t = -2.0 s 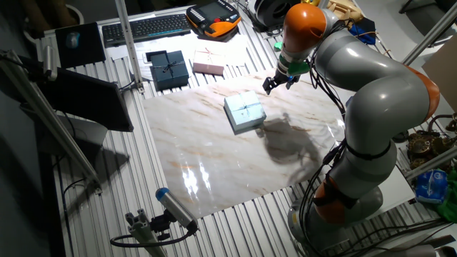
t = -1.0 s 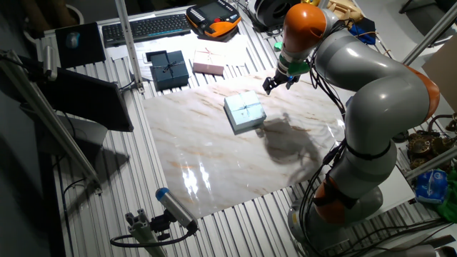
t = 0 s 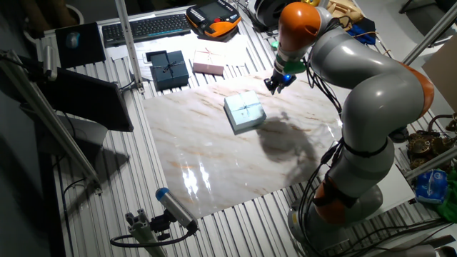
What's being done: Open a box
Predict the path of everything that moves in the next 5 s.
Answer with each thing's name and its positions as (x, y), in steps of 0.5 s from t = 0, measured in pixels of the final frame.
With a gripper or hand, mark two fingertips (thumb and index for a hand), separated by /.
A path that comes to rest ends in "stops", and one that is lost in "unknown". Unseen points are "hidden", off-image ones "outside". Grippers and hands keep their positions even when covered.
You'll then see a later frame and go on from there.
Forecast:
gripper: (271, 93)/(277, 92) (270, 94)/(270, 94) (268, 95)/(268, 95) (264, 98)/(264, 98) (259, 99)/(259, 99) (256, 94)/(256, 94) (253, 93)/(253, 93) (253, 93)/(253, 93) (253, 93)/(253, 93) (250, 95)/(250, 95) (248, 99)/(248, 99)

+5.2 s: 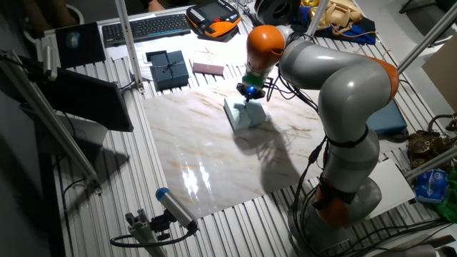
gripper: (247, 100)/(247, 100) (243, 101)/(248, 103) (240, 102)/(250, 107) (241, 104)/(251, 108) (243, 106)/(249, 109) (243, 107)/(248, 109) (245, 108)/(246, 109) (246, 108)/(246, 108) (246, 107)/(247, 107) (246, 106)/(247, 106) (246, 103)/(247, 103)

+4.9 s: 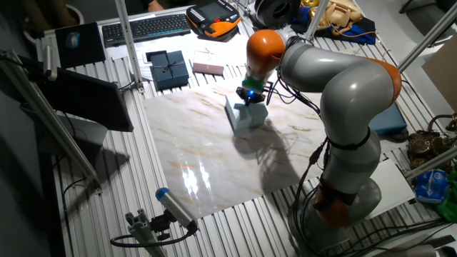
light blue box lid with ribbon bow: (246, 106) (248, 103) (250, 101) (255, 98) (262, 95) (269, 95) (272, 96) (273, 96) (275, 95) (278, 96) (279, 98)
gripper: (246, 104)/(247, 104) (247, 101)/(247, 101) (249, 97)/(249, 97) (254, 94)/(254, 94) (262, 91)/(262, 91) (269, 92)/(269, 92) (272, 91)/(272, 92) (272, 92)/(272, 92) (273, 91)/(273, 92) (277, 92)/(277, 92) (280, 93)/(280, 93)

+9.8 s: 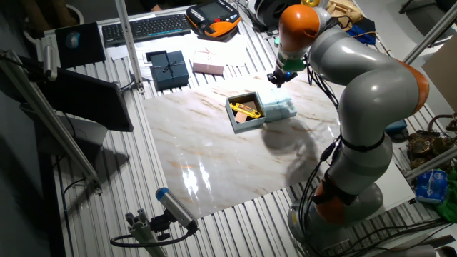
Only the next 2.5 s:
human hand: (161, 9)/(158, 13) (162, 9)/(158, 13) (162, 8)/(158, 12) (164, 8)/(160, 13) (171, 9)/(168, 17) (177, 10)/(175, 20)

